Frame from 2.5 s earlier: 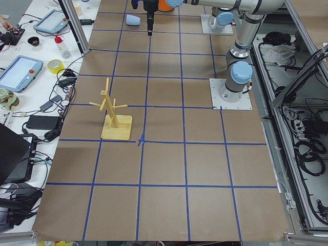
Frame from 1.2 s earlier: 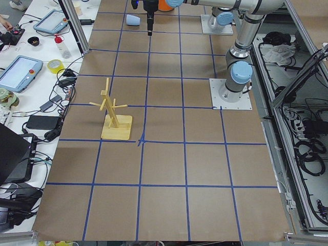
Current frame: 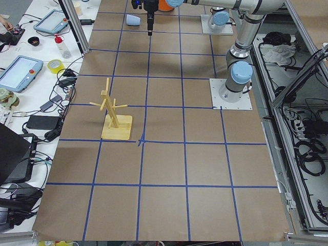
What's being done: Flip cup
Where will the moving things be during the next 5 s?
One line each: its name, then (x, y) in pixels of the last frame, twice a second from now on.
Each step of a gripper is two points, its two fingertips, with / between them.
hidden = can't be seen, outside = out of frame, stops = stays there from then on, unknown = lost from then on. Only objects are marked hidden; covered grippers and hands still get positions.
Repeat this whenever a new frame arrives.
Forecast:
light blue cup: (133, 20) (133, 20) (133, 20) (133, 21) (131, 23) (128, 29) (129, 39) (135, 51) (139, 57) stops
left gripper: (140, 9)/(140, 5) (136, 15)/(136, 10) (132, 21)/(133, 15) (130, 25)/(131, 19) (129, 27)/(130, 20) (130, 32)/(126, 27) (135, 41)/(126, 37) (141, 51)/(130, 49) (145, 56)/(133, 55) (146, 57)/(133, 56) outside

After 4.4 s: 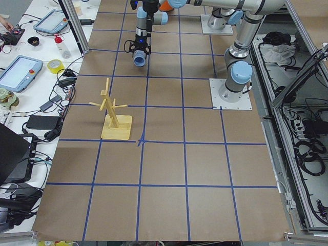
right gripper: (149, 37)/(149, 34) (148, 38)/(149, 36) (148, 39)/(149, 37) (146, 44)/(147, 42) (143, 52)/(143, 50) (140, 58)/(140, 55) (139, 61)/(139, 56) (138, 63)/(139, 57) stops

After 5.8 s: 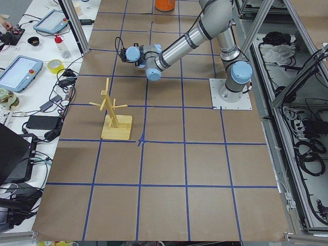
light blue cup: (140, 59) (139, 58) (137, 56) (133, 61) (129, 67) (128, 73) (127, 78) (126, 83) stops
right gripper: (138, 61)/(138, 56) (137, 59)/(137, 54) (136, 56)/(136, 53) (133, 60)/(133, 57) (129, 65)/(129, 62) (127, 70)/(128, 67) (126, 75)/(127, 72) (125, 79)/(126, 76) (126, 76)/(127, 72) (128, 70)/(128, 66) (132, 63)/(132, 59)

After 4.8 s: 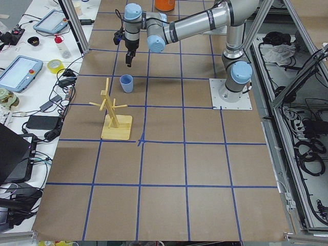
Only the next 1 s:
right gripper: (129, 67)/(129, 63) (137, 56)/(137, 52) (144, 46)/(145, 42)

